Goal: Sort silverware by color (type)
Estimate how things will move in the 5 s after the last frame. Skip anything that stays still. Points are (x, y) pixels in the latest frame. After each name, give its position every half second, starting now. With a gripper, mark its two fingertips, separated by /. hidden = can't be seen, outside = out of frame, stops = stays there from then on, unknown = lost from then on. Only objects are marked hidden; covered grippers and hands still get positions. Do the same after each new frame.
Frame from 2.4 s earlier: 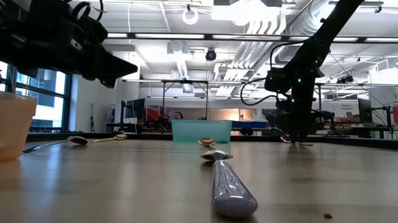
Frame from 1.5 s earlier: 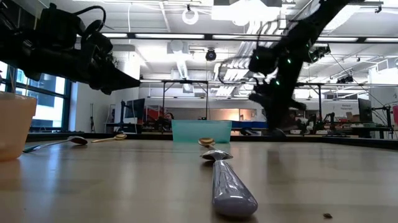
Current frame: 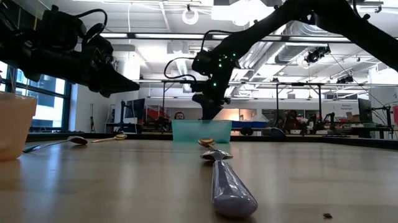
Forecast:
gold spoon: (209, 144) (209, 144) (210, 145) (217, 146) (239, 121) (309, 61) hidden hidden hidden hidden hidden
robot's left gripper: (140, 87)/(140, 87) (138, 92)/(138, 92) (138, 93)/(138, 93) (137, 95)/(137, 95) (136, 97)/(136, 97) (136, 97)/(136, 97) (135, 99)/(135, 99) (136, 99)/(136, 99) (137, 104)/(137, 104) (127, 114)/(127, 114) (67, 119)/(69, 118)
robot's right gripper: (204, 123)/(205, 122) (205, 114)/(205, 114) (211, 133)/(220, 133) (211, 148)/(217, 149) (213, 129)/(213, 130) (283, 63)/(283, 63) outside outside outside (327, 61)/(327, 61) (248, 71)/(248, 71)

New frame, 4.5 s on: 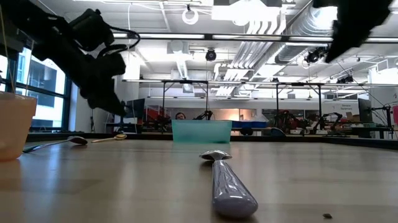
green-handled spoon: (56, 144) (56, 144) (80, 128) (104, 113) (125, 98) (133, 81) (140, 64) (145, 55) hidden hidden hidden
robot's left gripper: (127, 114)/(127, 114) (67, 119)/(69, 118) (64, 142)/(70, 140) (95, 139)/(95, 138) (143, 80)/(143, 80) (145, 40)/(145, 40) (144, 37)/(144, 37) (146, 52)/(146, 49) (145, 70)/(146, 66) (144, 74)/(146, 70) (144, 79)/(145, 77)
robot's right gripper: (327, 61)/(327, 61) (248, 71)/(248, 71) (236, 104)/(236, 104) (227, 99)/(227, 99) (172, 86)/(174, 88) (140, 48)/(147, 58) (128, 55)/(129, 57) (162, 75)/(162, 75) (209, 115)/(209, 115) (206, 117)/(207, 117) (204, 104)/(204, 104)

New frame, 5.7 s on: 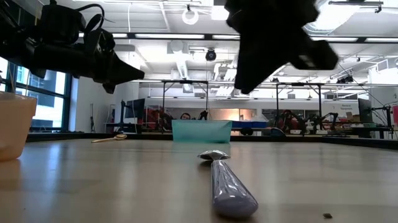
gray-handled silver spoon: (228, 184) (228, 184) (227, 184) (235, 173) (172, 116) hidden hidden hidden hidden hidden hidden
robot's left gripper: (144, 75)/(144, 75) (143, 80)/(143, 80) (141, 86)/(141, 86) (142, 83)/(142, 83) (141, 76)/(141, 76) (141, 78)/(141, 78) (141, 79)/(141, 79) (140, 82)/(140, 82) (131, 104)/(131, 104) (111, 118)/(113, 118) (106, 133)/(112, 133)
robot's right gripper: (237, 90)/(239, 92) (215, 119)/(238, 134) (199, 158)/(224, 168) (207, 177)/(212, 178) (145, 148)/(145, 148) (35, 13)/(35, 13) outside outside (45, 75)/(45, 75) (136, 75)/(136, 75) (191, 80)/(191, 80)

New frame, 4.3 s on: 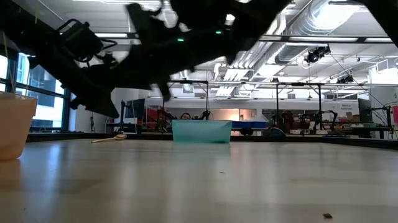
gold spoon: (110, 138) (111, 138) (111, 138) (111, 139) (128, 125) (153, 92) (159, 65) (166, 38) hidden hidden hidden
robot's left gripper: (119, 115)/(120, 115) (100, 129)/(106, 129) (107, 137)/(112, 137) (106, 143)/(107, 143) (118, 140)/(118, 139) (165, 69)/(165, 69) (169, 32)/(169, 32) (169, 31)/(168, 30) (168, 42)/(167, 36) (152, 28)/(152, 28) (143, 27)/(143, 27)
robot's right gripper: (96, 79)/(96, 79) (178, 77)/(178, 77) (194, 82)/(194, 82) (194, 79)/(194, 79) (214, 82)/(214, 82) (197, 63)/(199, 67) (178, 15)/(183, 28) (174, 13)/(175, 14) outside outside outside

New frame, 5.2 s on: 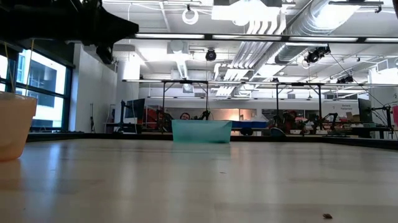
robot's left gripper: (138, 29)/(138, 29) (130, 27)/(130, 27) (116, 28)/(116, 28) (107, 35)/(107, 35) (105, 47)/(105, 47) (105, 53)/(105, 53) (104, 60)/(104, 60) (104, 61)/(104, 61) stops
robot's right gripper: outside outside outside (243, 43)/(243, 44) (255, 63)/(255, 63) (291, 55)/(291, 55) (303, 57)/(303, 57) (303, 65)/(303, 65) stops

